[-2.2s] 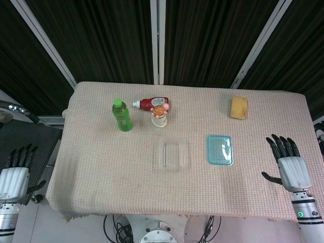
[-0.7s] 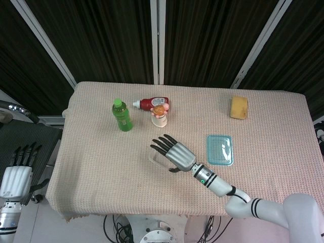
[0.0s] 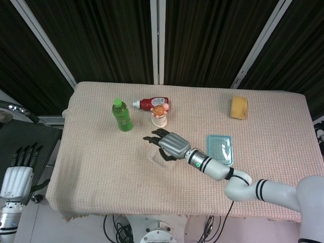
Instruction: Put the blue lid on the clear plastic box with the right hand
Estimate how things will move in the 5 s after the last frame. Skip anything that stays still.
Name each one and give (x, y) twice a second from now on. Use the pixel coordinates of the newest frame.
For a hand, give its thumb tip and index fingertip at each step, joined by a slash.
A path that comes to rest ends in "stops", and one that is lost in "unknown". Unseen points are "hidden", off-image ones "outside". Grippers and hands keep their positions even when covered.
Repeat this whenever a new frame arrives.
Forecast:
clear plastic box: (167, 152) (167, 153) (172, 157) (176, 160) stops
blue lid: (220, 150) (220, 150) (220, 150) (220, 150) (220, 150) (220, 150) (220, 150) (225, 147) (231, 145) (235, 144) (233, 146)
left robot hand: (50, 180)/(43, 146) (49, 181)/(42, 147) (51, 180)/(44, 147) (52, 180)/(46, 146) (55, 179)/(48, 146) (56, 180)/(50, 147) (57, 180)/(51, 147) (57, 181)/(51, 147) (57, 181)/(52, 148) (60, 180)/(55, 147) (61, 179)/(56, 146)
right robot hand: (159, 149)/(143, 138) (161, 142)/(146, 131) (177, 145)/(163, 134) (194, 150)/(181, 138) (203, 160)/(194, 137) (220, 166)/(211, 138) (215, 164)/(207, 135) (218, 161)/(213, 132) (228, 158)/(225, 130) (236, 147)/(232, 129) (237, 143)/(232, 127)

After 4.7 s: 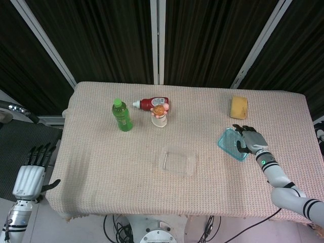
blue lid: (235, 144) (232, 147) (226, 155) (227, 156) (227, 156) (229, 153) (224, 152) (191, 161) (169, 181) (174, 190) (185, 184)
right robot hand: (238, 141)/(233, 125) (236, 144)/(231, 129) (223, 157)/(217, 137) (229, 172)/(222, 143) (227, 171)/(219, 141) (228, 168)/(222, 138) (222, 168)/(216, 135) (192, 177)/(182, 144) (173, 197)/(157, 165) (180, 206)/(162, 176) (190, 198)/(173, 170)

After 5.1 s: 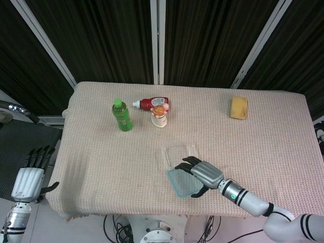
blue lid: (187, 182) (190, 164) (182, 153) (178, 154) (178, 154) (179, 155) (181, 156) (183, 156) (185, 157) stops
right robot hand: (191, 196)/(175, 168) (196, 178)/(178, 150) (188, 166)/(172, 141) (182, 168)/(167, 142) (182, 168)/(168, 142) (183, 168)/(168, 141) (184, 170)/(170, 141) (186, 170)/(172, 141) (188, 172)/(175, 142) (189, 173)/(174, 143) (190, 174)/(176, 144)

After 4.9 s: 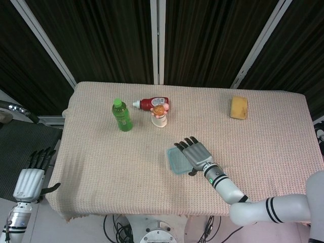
right robot hand: (189, 174)/(174, 144) (195, 173)/(183, 142) (198, 172)/(188, 141) (201, 173)/(191, 142) (191, 178)/(176, 147) (182, 177)/(166, 148) (177, 174)/(160, 146) (183, 174)/(168, 144) (187, 164)/(174, 133) (184, 161)/(173, 131) (184, 164)/(173, 134)

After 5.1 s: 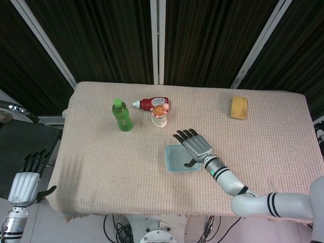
right robot hand: (184, 165)/(173, 135) (187, 165)/(176, 136) (186, 163)/(177, 138) (183, 153)/(179, 149) (184, 149)/(180, 148) (184, 150)/(180, 149) (181, 151)/(177, 150) (167, 158)/(163, 158) (163, 161)/(158, 161) (165, 162)/(160, 161) (167, 173)/(163, 173)

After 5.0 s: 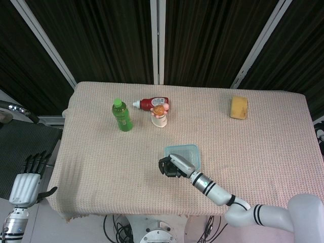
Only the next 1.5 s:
left robot hand: (57, 187)/(51, 154) (57, 187)/(51, 154) (56, 186)/(51, 153) (61, 183)/(56, 149)
right robot hand: (167, 173)/(163, 173) (167, 174)/(163, 174) (171, 167)/(167, 167) (204, 155)/(199, 136)

